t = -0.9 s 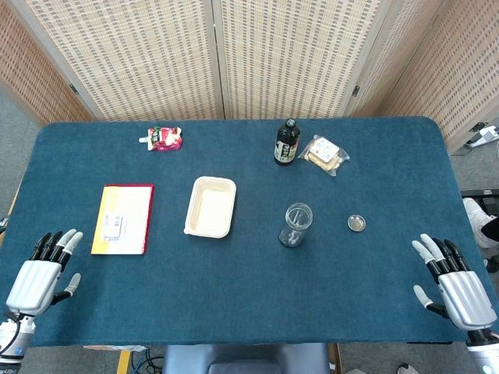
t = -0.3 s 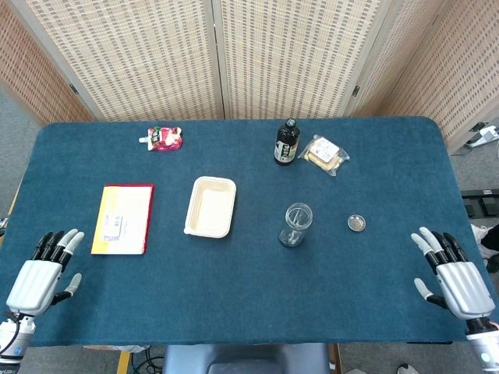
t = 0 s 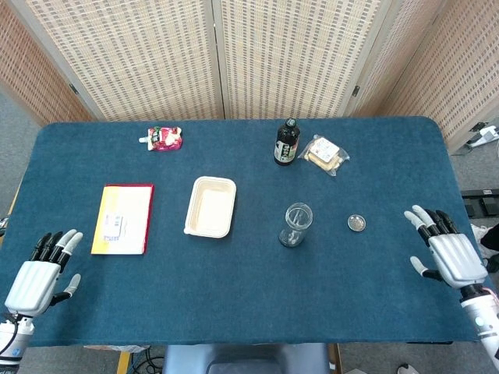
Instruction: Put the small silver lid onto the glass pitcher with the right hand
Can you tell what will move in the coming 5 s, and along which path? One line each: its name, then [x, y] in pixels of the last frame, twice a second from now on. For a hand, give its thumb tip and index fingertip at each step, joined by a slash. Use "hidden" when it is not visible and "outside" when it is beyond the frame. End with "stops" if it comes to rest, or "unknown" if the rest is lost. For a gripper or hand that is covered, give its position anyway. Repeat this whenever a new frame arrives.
small silver lid: [356, 223] [356, 223] [356, 223] [356, 223] [356, 223] [356, 223] [355, 220] [351, 217] [339, 211] [320, 208] [304, 212]
left robot hand: [78, 276]/[81, 234] [76, 275]/[77, 233] [69, 273]/[69, 231] [68, 273]/[68, 230] [66, 272]/[65, 229] [64, 272]/[63, 229] [65, 271]/[63, 229] [67, 273]/[67, 230] [69, 273]/[69, 231] [68, 273]/[67, 231] [64, 274]/[62, 231]
right robot hand: [412, 259]/[406, 213] [401, 228]/[395, 204] [380, 224]/[376, 210] [373, 225]/[368, 213] [365, 226]/[360, 217] [360, 226]/[356, 220] [357, 223]/[354, 218] [353, 220]/[349, 214] [342, 213]/[338, 205] [324, 211]/[319, 202] [308, 214]/[303, 206]

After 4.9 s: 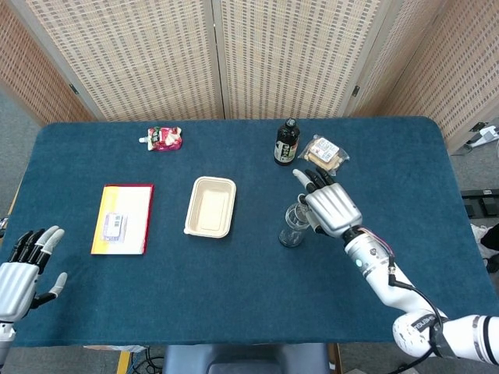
right robot hand: [309, 214]/[303, 206] [305, 214]/[300, 206] [307, 216]/[301, 206] [314, 218]/[304, 201] [330, 223]/[316, 199] [332, 230]/[316, 202] [319, 235]/[301, 206] [319, 237]/[302, 208] [323, 238]/[306, 208] [322, 236]/[304, 206] [334, 236]/[316, 199]

